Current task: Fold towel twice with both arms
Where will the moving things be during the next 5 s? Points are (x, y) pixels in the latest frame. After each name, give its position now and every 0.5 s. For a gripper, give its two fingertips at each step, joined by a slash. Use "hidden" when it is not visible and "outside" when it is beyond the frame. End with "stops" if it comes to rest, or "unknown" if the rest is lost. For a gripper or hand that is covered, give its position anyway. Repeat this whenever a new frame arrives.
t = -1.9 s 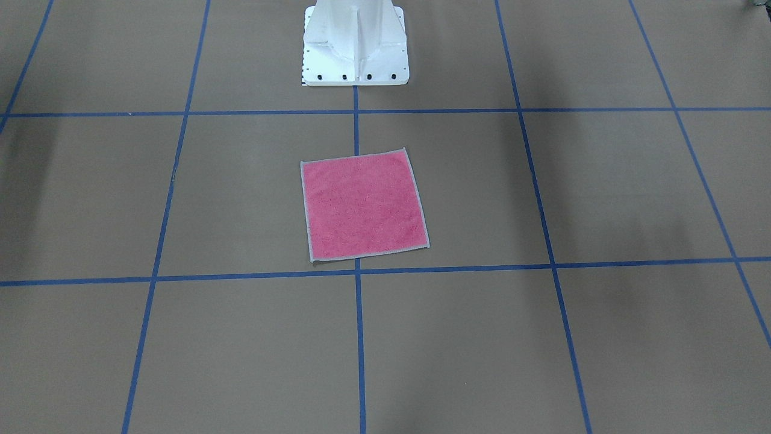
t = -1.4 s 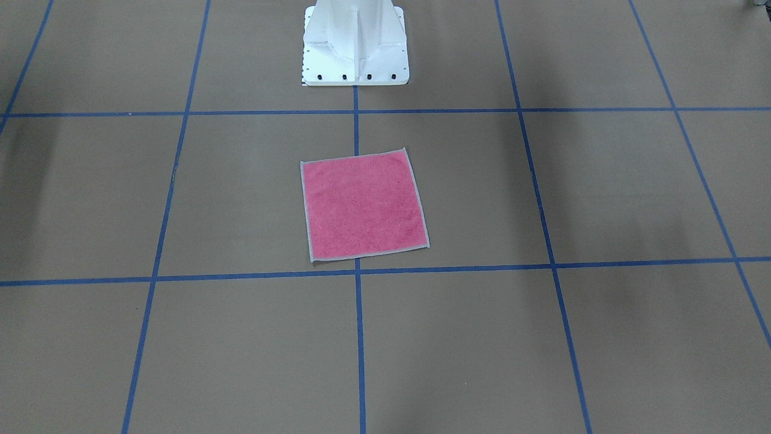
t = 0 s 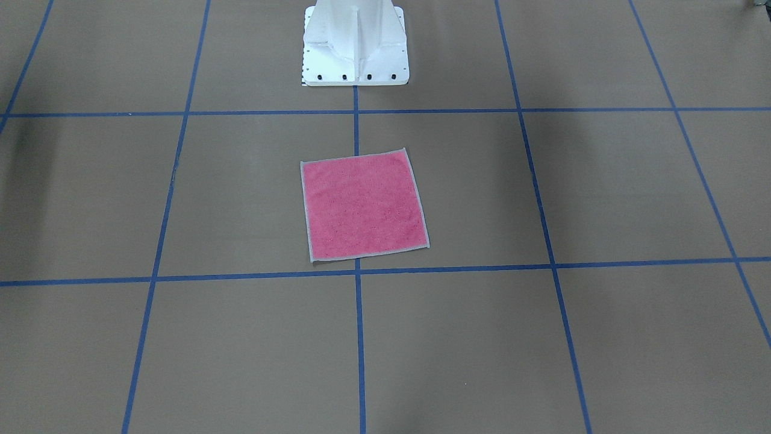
robot's left gripper: outside outside (742, 193)/(694, 177) (622, 176)/(587, 164) (531, 154)/(500, 147) (468, 142)/(439, 140) (424, 144)/(398, 151) (414, 151)/(392, 159) (405, 150)/(391, 155) stops
robot's right gripper: outside outside outside (34, 197)/outside (130, 183)/(99, 181) (195, 171)/(169, 166) (227, 163)/(204, 158) (238, 160)/(214, 155) (243, 158)/(220, 154) stops

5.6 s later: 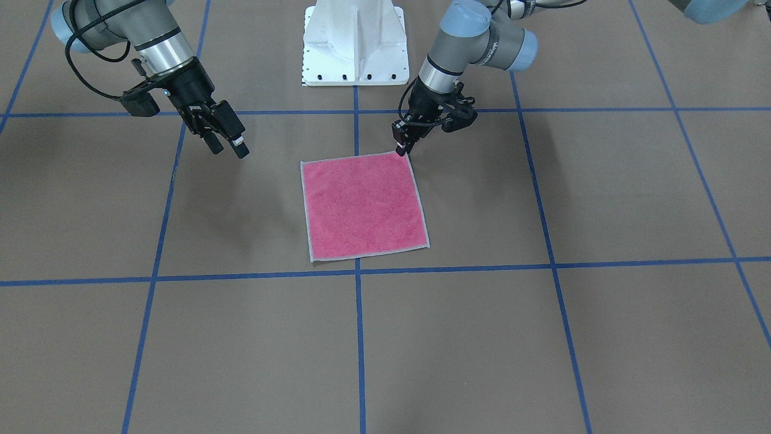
robot's right gripper: (246, 157)/(222, 153) (269, 160)/(252, 154) (307, 162)/(291, 154) (314, 164)/(298, 155) (311, 166)/(298, 158) (309, 167)/(297, 161) (309, 168)/(296, 161) (311, 171)/(298, 163) (311, 171)/(298, 164) (311, 171)/(301, 165) (307, 168)/(307, 168)

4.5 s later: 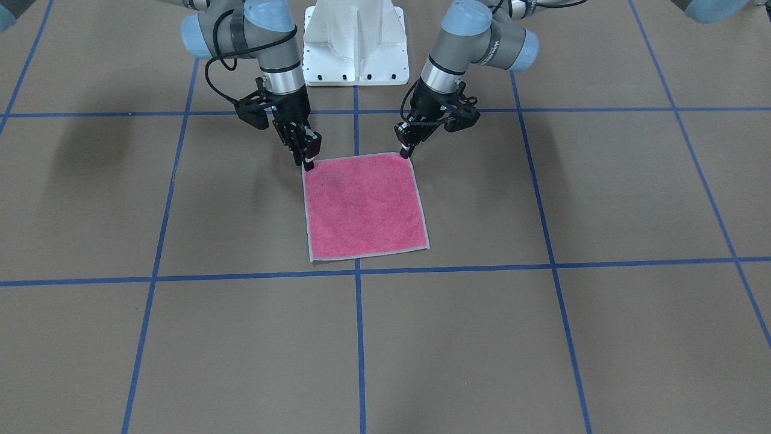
pink and grey towel: (364, 206) (363, 203) (363, 199) (362, 194) (358, 184) (354, 176) (354, 183) (354, 190) (354, 194) stops
robot's left gripper: (403, 159)/(403, 159) (403, 159)/(403, 159) (401, 157)/(400, 157) (392, 141)/(392, 141) (391, 126)/(391, 126) (397, 141)/(396, 141) (397, 160)/(396, 160) (401, 168)/(401, 168) (407, 176)/(407, 176) (403, 188)/(403, 188) (404, 195)/(404, 195)
robot's right gripper: (311, 171)/(301, 165) (307, 168)/(307, 168) (308, 167)/(308, 167) (312, 141)/(312, 141) (312, 118)/(311, 118) (305, 137)/(305, 137) (305, 155)/(305, 154) (300, 169)/(300, 169) (303, 176)/(303, 176) (304, 180)/(304, 180) (301, 184)/(301, 184)

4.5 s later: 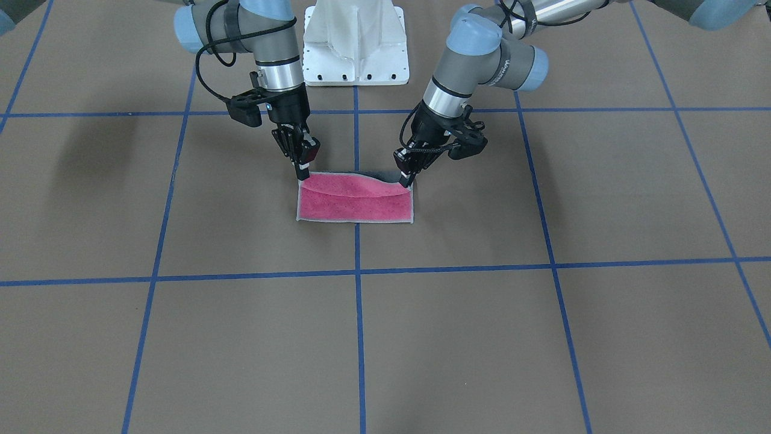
robot's left gripper: (404, 188)/(403, 188) (404, 195)/(404, 195) (409, 201)/(405, 202) (427, 199)/(395, 205) (427, 194)/(394, 198) (426, 182)/(395, 185) (418, 175)/(391, 178) (413, 177)/(390, 180) (411, 179)/(393, 182) (408, 180)/(395, 182) (409, 181)/(399, 182)
robot's right gripper: (304, 180)/(304, 180) (301, 184)/(301, 184) (307, 189)/(302, 186) (314, 198)/(285, 186) (281, 215)/(242, 203) (213, 230)/(161, 225) (145, 232)/(86, 238) (137, 232)/(77, 239) stops

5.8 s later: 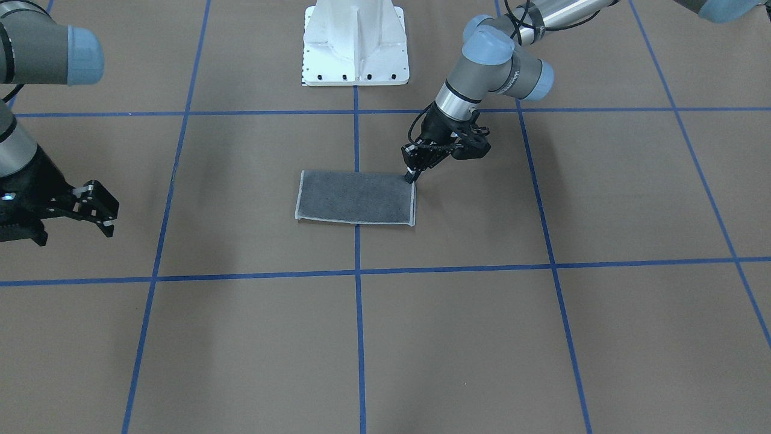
pink and grey towel: (357, 198) (369, 199) (380, 199) (390, 197) (400, 195) (391, 195) (383, 196) stops
robot's left gripper: (411, 183)/(410, 183) (419, 187)/(418, 188) (448, 182)/(447, 182) (451, 177)/(451, 177) (420, 173)/(420, 173) (384, 174)/(384, 174) (357, 177)/(357, 177) (355, 180)/(342, 178) (367, 176)/(327, 167) (451, 177)/(406, 169) (612, 183)/(561, 173)
robot's right gripper: (64, 232)/outside outside outside outside outside outside outside outside outside outside outside

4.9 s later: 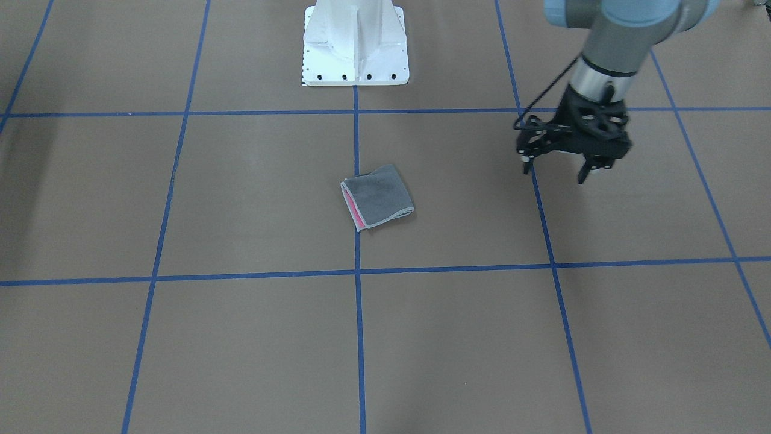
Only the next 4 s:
robot's left gripper: (572, 182)/(523, 173) (748, 170)/(691, 156) outside outside outside outside stops

